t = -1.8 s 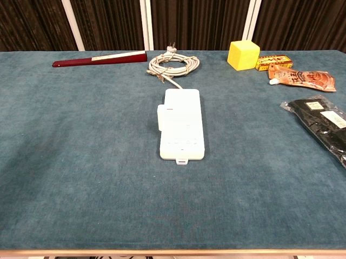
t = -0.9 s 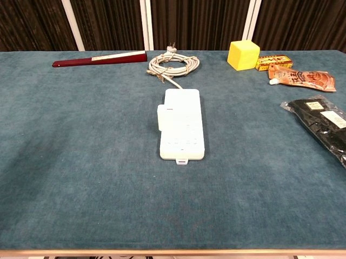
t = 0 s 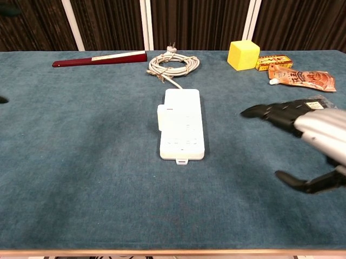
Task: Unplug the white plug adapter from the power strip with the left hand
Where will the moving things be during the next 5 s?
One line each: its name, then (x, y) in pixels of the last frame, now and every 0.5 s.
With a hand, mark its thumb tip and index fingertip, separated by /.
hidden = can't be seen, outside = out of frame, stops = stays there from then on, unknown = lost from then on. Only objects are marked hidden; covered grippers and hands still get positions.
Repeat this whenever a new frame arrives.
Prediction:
left hand: (7, 101)/(20, 12) (70, 79)/(90, 4) (106, 76)/(129, 8) (128, 85)/(152, 25) (151, 95)/(174, 46) (163, 117)/(178, 85) (167, 122)/(177, 101) (168, 130)/(177, 106) stops
right hand: (276, 173)/(241, 114) (235, 191)/(202, 136) (206, 196)/(177, 146) (199, 197)/(172, 150) (193, 198)/(168, 152) (195, 199)/(169, 153) (196, 199)/(171, 153) (197, 199)/(173, 152) (198, 198)/(174, 152) stops

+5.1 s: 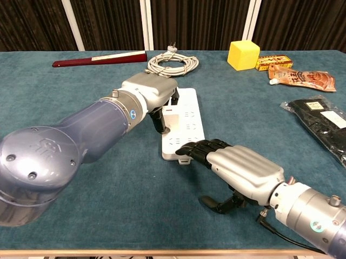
white plug adapter: (170, 118) (175, 117) (173, 117) (175, 117) (171, 118) (175, 116) (174, 116) (174, 116) (174, 116) (180, 115) (177, 114)
white power strip: (182, 124) (186, 124) (184, 124) (186, 124) (184, 124) (186, 123) (185, 123) (186, 123) stops
left hand: (168, 131)/(174, 107) (174, 129)/(181, 106) (172, 130)/(177, 107) (175, 129)/(181, 106) (172, 130)/(176, 107) (176, 128)/(180, 105) (175, 127)/(179, 105) (175, 128)/(180, 106) (175, 127)/(180, 105) (180, 125)/(186, 103) (178, 125)/(182, 103)

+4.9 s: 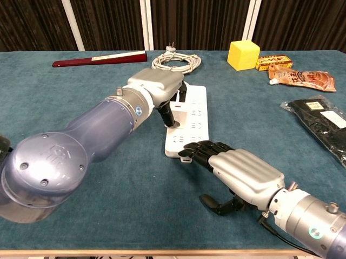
white plug adapter: (177, 114) (180, 114) (178, 115) (176, 115) (176, 115) (178, 114) (179, 113) (185, 103) (170, 96) (132, 103) (119, 109)
left hand: (178, 125)/(182, 103) (180, 125)/(185, 103) (183, 123)/(187, 105) (185, 122)/(188, 107) (186, 122)/(188, 107) (189, 121)/(191, 105) (192, 120)/(194, 105) (195, 103)/(188, 92) (177, 92)/(166, 83) (137, 100)/(127, 90) (124, 107)/(115, 97)
right hand: (201, 197)/(178, 154) (201, 196)/(178, 154) (200, 196)/(178, 154) (200, 196)/(178, 154) (200, 197)/(178, 154) (201, 197)/(178, 154) (200, 197)/(178, 154) (199, 197)/(177, 154) (201, 199)/(178, 153) (201, 199)/(177, 150) (201, 177)/(176, 125)

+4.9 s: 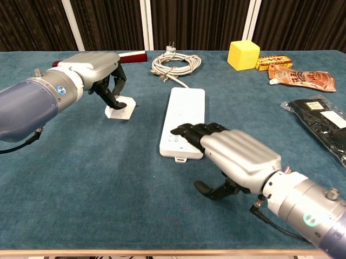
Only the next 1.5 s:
white plug adapter: (121, 107) (113, 116) (111, 130) (113, 136)
left hand: (125, 105)/(115, 96) (117, 116)/(114, 105) (107, 117)/(116, 78) (61, 120)/(73, 59)
right hand: (196, 183)/(171, 132) (221, 152)/(199, 98) (256, 131)/(235, 77) (330, 120)/(322, 62)

